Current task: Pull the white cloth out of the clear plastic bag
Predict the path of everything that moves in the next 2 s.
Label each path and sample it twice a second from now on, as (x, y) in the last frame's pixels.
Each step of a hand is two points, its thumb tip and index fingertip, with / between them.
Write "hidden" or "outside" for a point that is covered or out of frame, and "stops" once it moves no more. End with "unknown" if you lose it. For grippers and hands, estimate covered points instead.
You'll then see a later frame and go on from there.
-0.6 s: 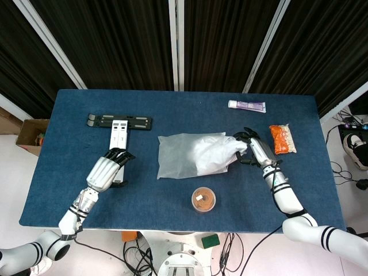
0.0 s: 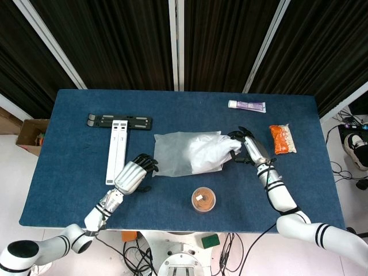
white cloth: (210, 152) (209, 152) (208, 151) (211, 155) (230, 157)
clear plastic bag: (188, 154) (187, 153) (186, 152) (175, 153) (157, 152)
left robot hand: (150, 188)/(158, 170) (154, 178)/(159, 163) (152, 171)/(154, 163) (138, 167)/(139, 162) (120, 165)/(120, 160)
right robot hand: (232, 152)/(232, 137) (230, 152)/(230, 138) (230, 152)/(230, 138) (235, 154)/(234, 140) (255, 154)/(254, 140)

